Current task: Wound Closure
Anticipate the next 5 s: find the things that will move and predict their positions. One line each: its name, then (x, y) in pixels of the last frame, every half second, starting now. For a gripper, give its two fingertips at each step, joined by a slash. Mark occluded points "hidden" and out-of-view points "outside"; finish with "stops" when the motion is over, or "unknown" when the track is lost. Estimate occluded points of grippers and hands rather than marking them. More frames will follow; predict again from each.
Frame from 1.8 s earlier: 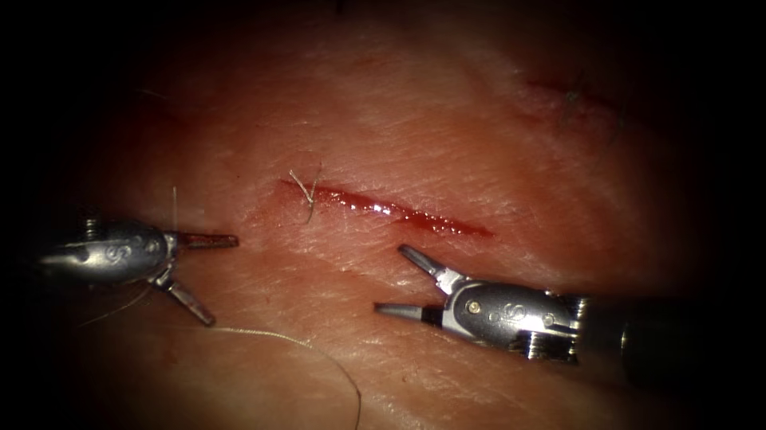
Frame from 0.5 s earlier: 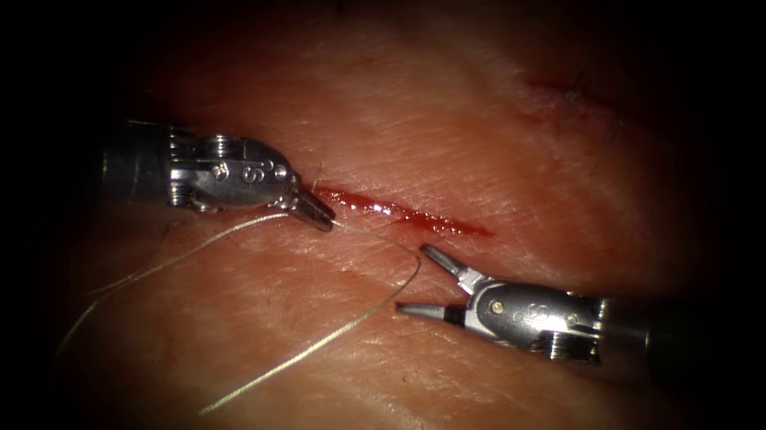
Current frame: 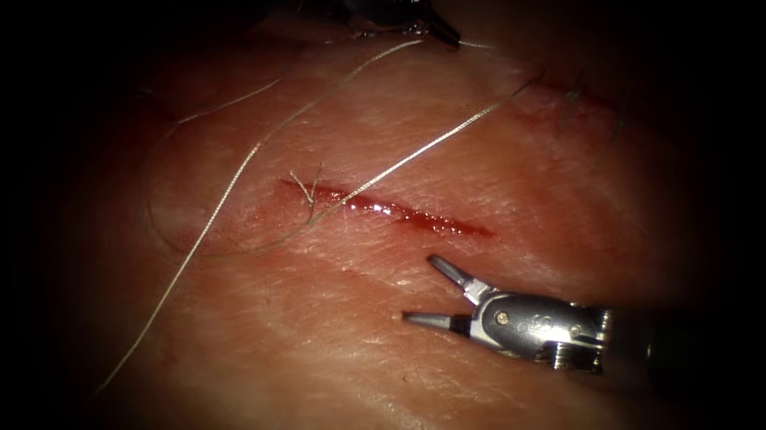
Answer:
white suture thread: (305, 179) (328, 186) (351, 192) (365, 196) (366, 196) (366, 198) (389, 197) (415, 196) (399, 197) (409, 188) (418, 183)
left gripper: (460, 38)/(457, 47) outside outside outside (314, 134)/(303, 239) (284, 225)/(274, 317) (317, 238)/(310, 291) (397, 193)/(393, 203) (485, 133)/(483, 142) (545, 92)/(541, 100) outside
right gripper: (430, 258)/(402, 315) (418, 261)/(391, 319) (406, 264)/(380, 322) (398, 266)/(373, 324) (397, 266)/(372, 324) (397, 267)/(372, 325) (397, 269)/(372, 326) (401, 270)/(375, 328) (413, 270)/(387, 329) (417, 271)/(391, 330) (424, 274)/(399, 332)

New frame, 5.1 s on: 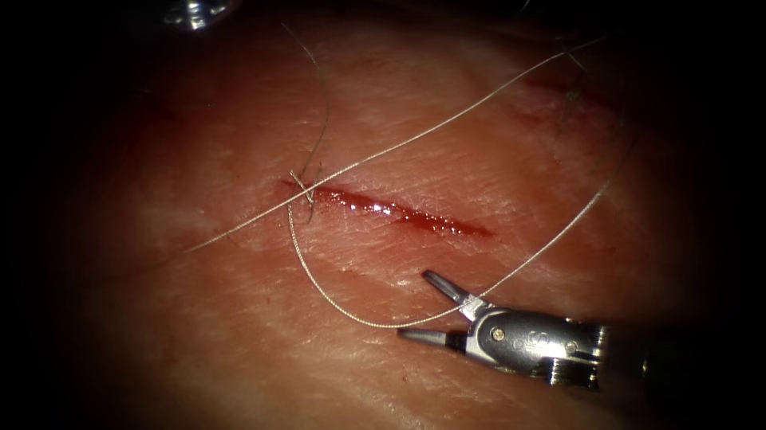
curved suture needle: hidden (65, 322) hidden hidden hidden hidden hidden hidden hidden (148, 220) (181, 225)
white suture thread: (419, 186) (415, 197) (423, 214) (430, 231) (443, 256) (464, 289) (476, 309) (473, 311) (465, 285) (455, 218) (464, 211)
left gripper: outside outside (497, 0)/(497, 51) (406, 1)/(400, 83) (304, 74)/(287, 182) (235, 194)/(208, 312) (215, 295)/(183, 412) (214, 382)/(204, 413) (211, 310)/(206, 321) (317, 175)/(313, 190) (372, 160)/(369, 175)
right gripper: (424, 274)/(399, 332) (418, 274)/(392, 334) (410, 275)/(385, 335) (408, 281)/(382, 341) (472, 301)/(448, 362) (579, 330)/(558, 391) outside outside (673, 327)/(652, 398) (535, 323)/(505, 395) (483, 315)/(449, 387)

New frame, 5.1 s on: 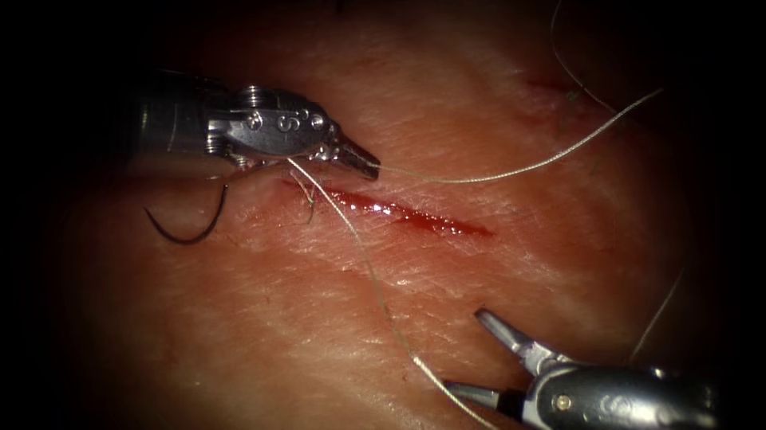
curved suture needle: (189, 226) (236, 221) (243, 227) (242, 230) (234, 221) (265, 190) (352, 161) (368, 165) (383, 169) (391, 167) (395, 160)
white suture thread: (467, 213) (484, 233) (476, 278) (470, 282) (467, 268) (471, 224) (478, 189) (474, 201) (470, 214) (470, 220) (472, 223)
left gripper: (379, 164)/(376, 178) (405, 65)/(404, 159) (259, 29)/(247, 122) (235, 141)/(227, 209) (218, 210)/(213, 247) (255, 197)/(252, 209) (338, 168)/(335, 180) (356, 172)/(354, 185) (374, 175)/(373, 189) (366, 153)/(363, 205) (339, 113)/(334, 228)
right gripper: (479, 313)/(444, 386) (463, 342)/(431, 410) (450, 346)/(421, 414) (446, 348)/(416, 416) (445, 346)/(416, 415) (472, 305)/(441, 376) (514, 228)/(479, 297) (483, 181)/(437, 239) (451, 134)/(395, 181) (438, 108)/(395, 143) (437, 98)/(422, 118)

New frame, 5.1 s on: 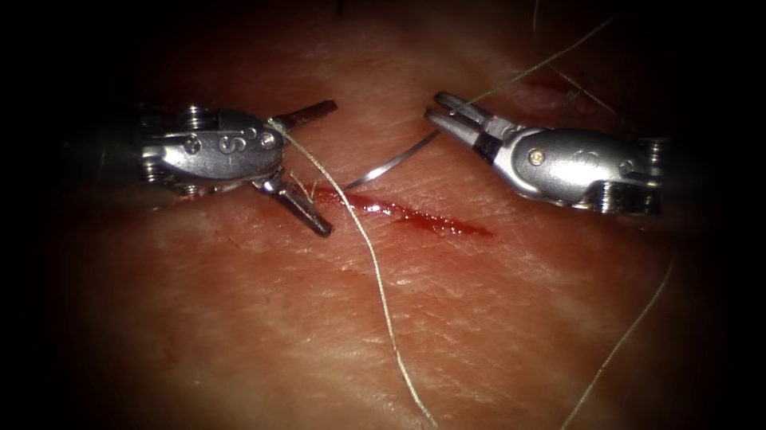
curved suture needle: (396, 159) (377, 167) (366, 168) (311, 186) (320, 189) (329, 191) (337, 193) (354, 187) (423, 170) (435, 158) (388, 145)
white suture thread: (473, 223) (468, 219) (472, 219) (403, 248) (391, 237) (379, 226) (367, 215) (378, 205) (406, 190) (416, 185) (408, 187)
left gripper: (334, 105)/(328, 233) (363, 139)/(352, 203) (361, 183)/(357, 198) (359, 168)/(356, 180) (363, 164)/(359, 176) (366, 160)/(362, 172) (370, 156)/(365, 168) (366, 144)/(363, 174) (361, 105)/(356, 203) (345, 163)/(334, 252) (360, 205)/(358, 241)
right gripper: (437, 96)/(427, 113) (407, 110)/(400, 133) (390, 124)/(384, 147) (370, 119)/(360, 171) (351, 123)/(349, 179) (333, 127)/(339, 187) (315, 131)/(328, 195) (318, 149)/(323, 173) (387, 127)/(390, 149) (413, 102)/(410, 122) (364, 98)/(363, 119)

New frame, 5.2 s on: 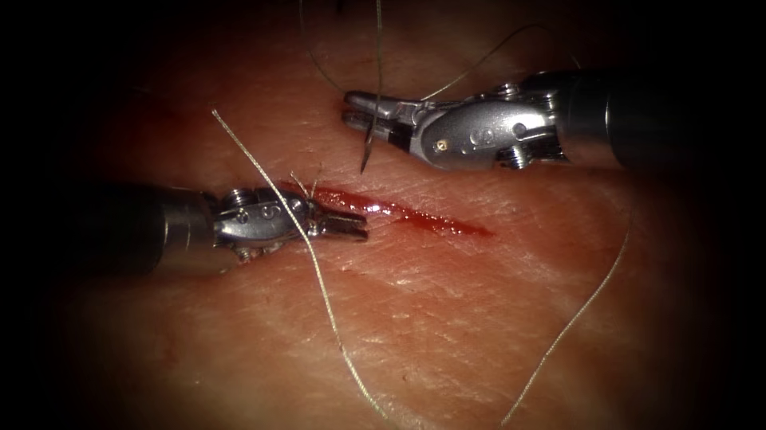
curved suture needle: (370, 140) (362, 140) (356, 145) (352, 153) (350, 164) (345, 180) (339, 209) (338, 232) (336, 241) stops
white suture thread: (405, 188) (401, 188) (398, 188) (395, 188) (392, 189) (388, 191) (375, 196) (364, 207) stops
left gripper: (366, 221)/(367, 236) (372, 236)/(373, 252) (366, 238)/(367, 252) (361, 236)/(361, 248) (357, 234)/(357, 245) (355, 233)/(355, 244) (354, 233)/(354, 244) (353, 236)/(352, 247) (348, 235)/(347, 245) (355, 227)/(353, 238) (356, 230)/(355, 241)
right gripper: (345, 97)/(343, 117) (338, 97)/(337, 116) (333, 105)/(332, 121) (330, 115)/(329, 131) (328, 125)/(328, 142) (325, 141)/(326, 157) (316, 171)/(316, 186) (315, 202)/(315, 217) (312, 213)/(312, 227) stops

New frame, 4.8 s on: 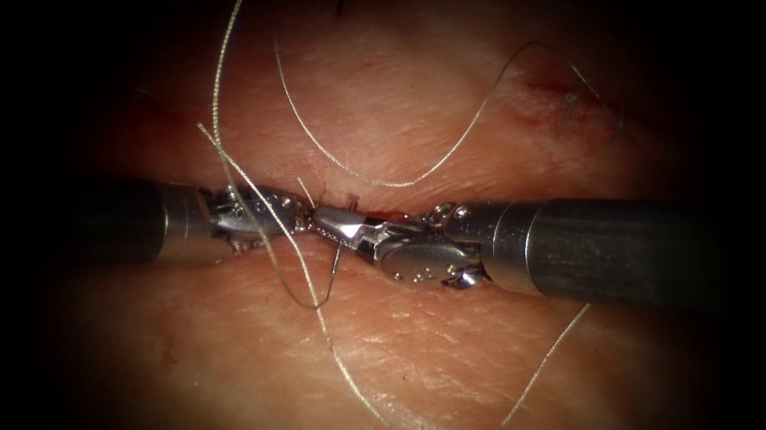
curved suture needle: (340, 242) (341, 245) (342, 248) (342, 256) (342, 257) (343, 242) (347, 224) (359, 194) (364, 178) (370, 169) (369, 164)
white suture thread: (364, 209) (364, 210) (366, 213) (368, 214) (372, 212) (376, 204) (383, 196) (403, 193) (410, 196) stops
left gripper: (360, 221)/(359, 233) (351, 242)/(348, 253) (353, 245)/(352, 256) (350, 245)/(349, 256) (347, 244)/(345, 255) (342, 243)/(341, 253) stops
right gripper: (315, 214)/(315, 228) (316, 215)/(316, 231) (318, 220)/(318, 234) (318, 226)/(318, 240) (319, 227)/(318, 240) (320, 211)/(318, 225) (323, 191)/(321, 206) (335, 157)/(332, 174) (343, 144)/(340, 161) (349, 138)/(346, 156) (352, 128)/(347, 146)

